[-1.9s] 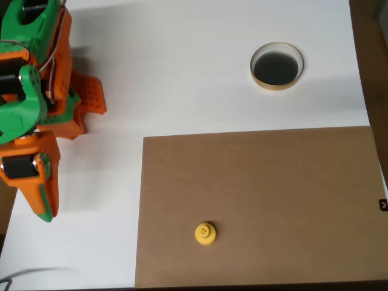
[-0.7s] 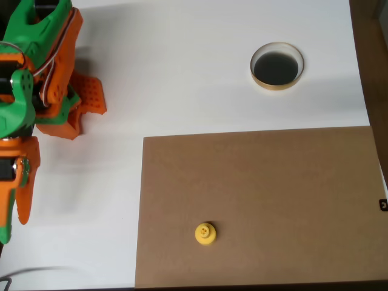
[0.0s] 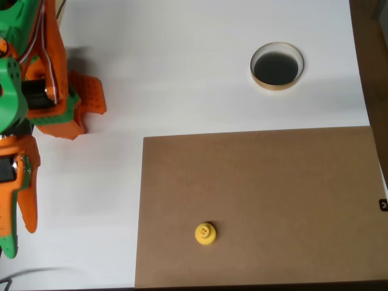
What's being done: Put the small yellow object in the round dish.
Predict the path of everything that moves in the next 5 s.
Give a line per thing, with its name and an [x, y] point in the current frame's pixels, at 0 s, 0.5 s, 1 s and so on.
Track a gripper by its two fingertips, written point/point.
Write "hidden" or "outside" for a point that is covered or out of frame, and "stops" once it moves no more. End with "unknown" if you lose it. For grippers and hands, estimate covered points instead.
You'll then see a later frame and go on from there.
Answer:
small yellow peg: [206, 233] [206, 233] [206, 233] [206, 233] hidden hidden hidden hidden hidden hidden [235, 178]
gripper: [31, 236]/[16, 257] [63, 246]/[58, 276] [106, 249]/[115, 282] [154, 244]/[177, 275] [180, 230]/[208, 258] [195, 226]/[221, 252] [200, 223]/[225, 247] [202, 229]/[217, 243] [199, 228]/[208, 237] [199, 221]/[209, 228] [227, 176]/[240, 180]

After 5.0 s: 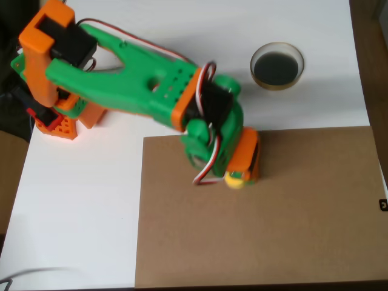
small yellow peg: [235, 178] [249, 130] [253, 81] [252, 53] [260, 45] [263, 51] [267, 56] [274, 62] stops
gripper: [227, 176]/[240, 180] [240, 129]/[253, 129] [245, 86]/[257, 83] [245, 56]/[256, 51] [256, 57]/[267, 51] [258, 65]/[269, 60] [260, 63]/[276, 55] [255, 72]/[285, 58] [208, 105]/[239, 91] [169, 163]/[202, 159] [118, 199]/[138, 208]

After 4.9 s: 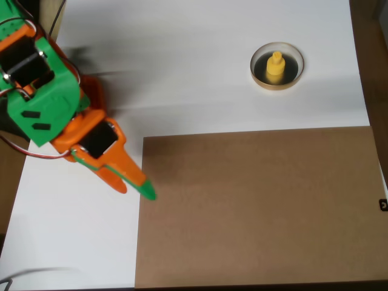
gripper: [127, 194]/[151, 201] [70, 220]/[69, 242] [45, 223]/[26, 248] [41, 219]/[21, 240] [52, 220]/[48, 227] [41, 221]/[41, 221] [24, 232]/[24, 232] [33, 236]/[33, 236] [57, 196]/[57, 196] [24, 235]/[20, 238] [20, 236]/[19, 237]

